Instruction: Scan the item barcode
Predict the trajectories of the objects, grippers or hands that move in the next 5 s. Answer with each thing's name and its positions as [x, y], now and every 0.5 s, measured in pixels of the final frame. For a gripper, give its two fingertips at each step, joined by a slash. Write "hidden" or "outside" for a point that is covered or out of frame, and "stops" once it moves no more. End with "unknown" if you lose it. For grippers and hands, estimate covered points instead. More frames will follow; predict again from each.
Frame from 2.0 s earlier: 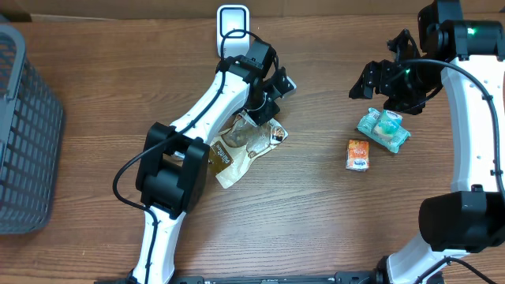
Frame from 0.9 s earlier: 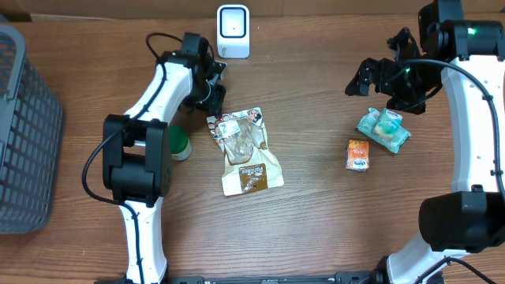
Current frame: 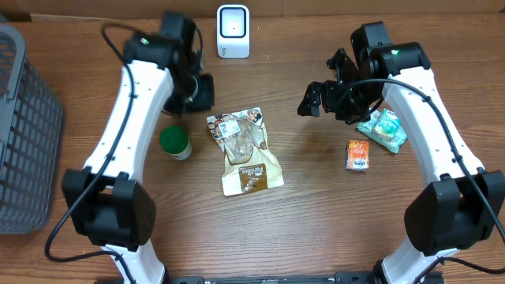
robot's left gripper: [205, 107]/[205, 107] [219, 144]/[219, 144] [230, 143]/[231, 143] [232, 144]/[232, 144] [231, 145]/[231, 144] [232, 145]/[232, 145] [232, 145]/[232, 145] [232, 145]/[232, 145] [232, 145]/[232, 145] [227, 147]/[227, 147] [222, 82]/[222, 82]
robot's right gripper: [301, 112]/[334, 116] [291, 121]/[319, 126] [282, 128]/[309, 131] [282, 126]/[309, 130] [273, 143]/[294, 146] [265, 151]/[283, 156] [253, 156]/[267, 163] [252, 158]/[259, 162] [250, 160]/[253, 162] [252, 160]/[255, 162] [260, 162]/[263, 163]

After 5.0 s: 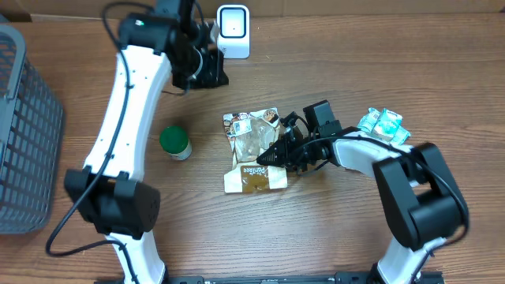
beige and brown snack pouch: [254, 151] [271, 120] [283, 86] [273, 43] hidden [257, 17] [257, 19] [277, 27] [328, 41] [370, 94] [353, 126]
robot's left gripper: [222, 82]/[222, 82] [150, 59]/[159, 56] [102, 75]/[136, 56] stops
robot's right gripper: [260, 162]/[263, 163] [268, 125]/[270, 124] [298, 121]/[299, 119] [280, 68]/[285, 66] outside [267, 24]/[270, 22] [268, 26]/[271, 24] [258, 42]/[261, 39] [331, 66]/[336, 65] [368, 104]/[371, 106] [372, 137]/[386, 145]

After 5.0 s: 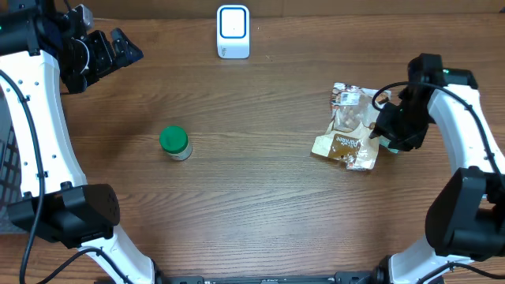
small jar with green lid: [175, 143] [175, 143] [175, 143] [175, 143] [175, 143] [214, 149] [238, 159] [241, 161] [241, 161] [240, 163] [231, 166]
robot's left gripper: [100, 76]/[137, 56] [100, 76]/[137, 56] [105, 82]/[135, 63] [119, 128]/[119, 127] [152, 143]/[152, 143] [197, 138]/[197, 137] [227, 146]/[227, 146] [141, 115]/[170, 102] [126, 117]/[161, 101] stops
robot's right gripper: [372, 137]/[386, 145] [385, 104]/[404, 113] [342, 105]/[365, 110] [324, 107]/[348, 111] [324, 107]/[350, 111] [323, 109]/[349, 114] [324, 115]/[350, 120] [271, 128]/[302, 127] [226, 153]/[259, 144] [230, 166]/[248, 158] [237, 163]/[245, 143]

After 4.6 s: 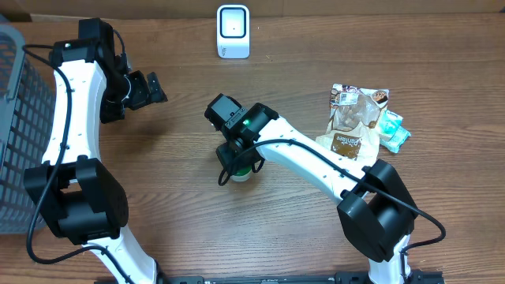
small jar with green lid: [240, 164] [229, 167] [223, 168] [223, 168] [224, 170] [228, 180] [230, 183] [232, 186] hidden hidden [226, 159]
robot's right gripper: [230, 166]/[249, 156] [234, 167]/[238, 146] [212, 160]/[231, 130] [207, 159]/[245, 158] [213, 156]/[246, 158] [221, 166]/[236, 164] [208, 179]/[243, 166] [219, 191]/[246, 183] [226, 169]/[241, 152] [227, 171]/[226, 149] [201, 160]/[225, 129]

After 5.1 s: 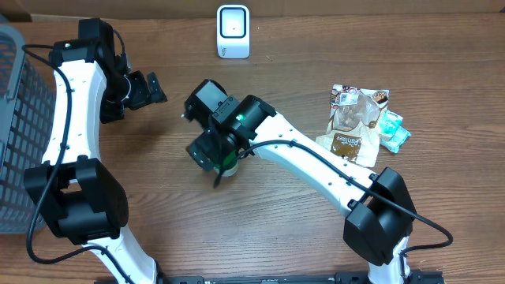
small jar with green lid: [226, 159] hidden hidden [230, 152] [236, 169] [247, 174] [254, 175] [254, 175] [243, 167] [225, 154] [208, 140]
robot's right gripper: [198, 158]/[227, 133] [205, 163]/[242, 162] [216, 165]/[235, 156] [231, 159]/[240, 139] [233, 176]/[233, 154] [237, 180]/[237, 155] [219, 146]/[247, 120] [243, 157]/[282, 160] [235, 174]/[264, 177] [234, 167]/[257, 159] [235, 165]/[239, 135]

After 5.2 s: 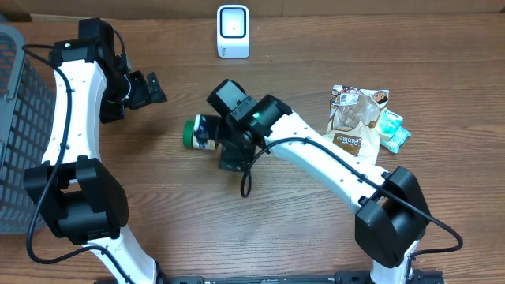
small jar with green lid: [200, 135] [200, 135] [200, 135] [200, 135] [198, 136] [196, 136] [195, 132] [196, 131] [196, 131] [194, 131] [214, 131]
robot's left gripper: [124, 115]/[160, 99] [124, 115]/[160, 99] [125, 114]/[160, 99] [134, 110]/[144, 105] [140, 125]/[149, 121] [154, 131]/[154, 131] [155, 130]/[155, 130] [155, 127]/[156, 127] [146, 125]/[157, 120] [142, 110]/[163, 104] [200, 154]/[200, 154]
robot's right gripper: [227, 164]/[233, 126] [215, 131]/[248, 117] [216, 128]/[237, 125] [219, 128]/[222, 128] [213, 130]/[218, 130] [209, 131]/[215, 130] [212, 137]/[217, 136] [222, 126]/[240, 126] [204, 133]/[224, 134] [204, 133]/[226, 134] [218, 110]/[237, 108]

